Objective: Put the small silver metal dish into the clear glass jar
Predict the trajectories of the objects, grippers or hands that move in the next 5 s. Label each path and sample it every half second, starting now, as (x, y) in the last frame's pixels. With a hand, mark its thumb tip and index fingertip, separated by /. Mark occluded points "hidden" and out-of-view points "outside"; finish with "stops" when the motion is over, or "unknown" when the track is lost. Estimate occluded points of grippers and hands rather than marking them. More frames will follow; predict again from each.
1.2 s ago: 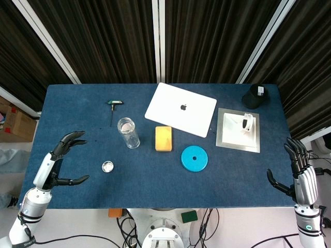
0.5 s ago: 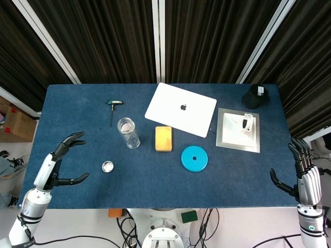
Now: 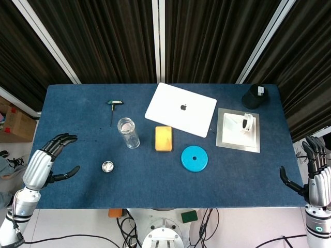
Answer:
small silver metal dish: (108, 166) (108, 166) (108, 166) (108, 166) (108, 166) (108, 166) (108, 166) (108, 166) (107, 165) (97, 159) (80, 148)
left robot hand: (80, 167)/(78, 139) (78, 171)/(86, 150) (92, 173)/(103, 156) (102, 170)/(112, 159) (104, 170)/(113, 161) (105, 169)/(113, 162) (105, 169)/(113, 163) (105, 169)/(112, 164) (105, 169)/(111, 163) (94, 162)/(101, 156) (77, 151)/(83, 145)
right robot hand: (282, 166)/(303, 142) (279, 167)/(300, 143) (276, 167)/(295, 143) (277, 166)/(295, 142) (276, 165)/(294, 141) (275, 164)/(293, 141) stops

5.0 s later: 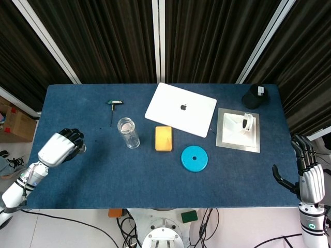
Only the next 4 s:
small silver metal dish: (80, 148) (78, 123) (105, 119) (120, 121) (125, 123) stops
left robot hand: (77, 151)/(83, 145) (75, 127)/(81, 119) (102, 123)/(108, 115) (117, 125)/(125, 116) (121, 127)/(130, 119) (122, 128)/(131, 120) (117, 126)/(130, 113) (102, 131)/(114, 106) (67, 157)/(53, 122)
right robot hand: (274, 165)/(291, 141) (275, 165)/(292, 141) (276, 164)/(293, 140) (278, 163)/(295, 139) (281, 162)/(299, 139) (281, 162)/(300, 138) (281, 162)/(300, 138) (281, 162)/(298, 138) (278, 164)/(290, 137)

